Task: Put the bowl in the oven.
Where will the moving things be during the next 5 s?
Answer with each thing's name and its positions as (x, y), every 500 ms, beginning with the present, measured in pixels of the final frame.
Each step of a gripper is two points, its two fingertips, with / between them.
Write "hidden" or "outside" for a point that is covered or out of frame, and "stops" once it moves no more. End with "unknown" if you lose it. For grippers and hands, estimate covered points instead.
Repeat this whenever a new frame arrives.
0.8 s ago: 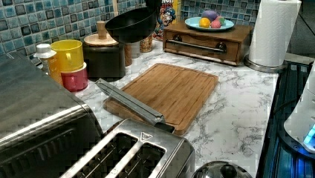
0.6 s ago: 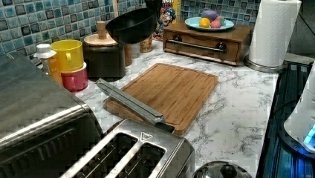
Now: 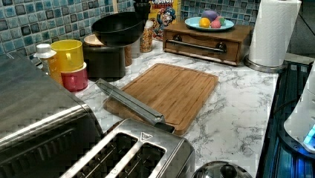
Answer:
black bowl: (118, 29) (111, 44) (110, 65) (105, 77) (96, 87) (80, 92) (66, 92) hidden hidden hidden hidden
black robot gripper: (139, 26)/(143, 25) (134, 40)/(138, 39) (133, 60)/(137, 59) (128, 70)/(132, 69) (120, 79)/(124, 78) (103, 89)/(107, 88) (88, 93)/(92, 92) (80, 105)/(84, 105) (72, 115)/(76, 116) (68, 112)/(71, 113) (69, 113)/(75, 115)

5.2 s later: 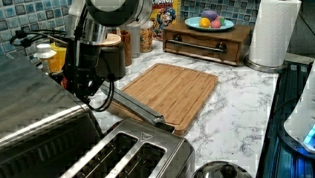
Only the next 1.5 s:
black robot gripper: (70, 114)/(76, 116) (57, 102)/(86, 118) (55, 84)/(79, 94) (67, 67)/(87, 70)

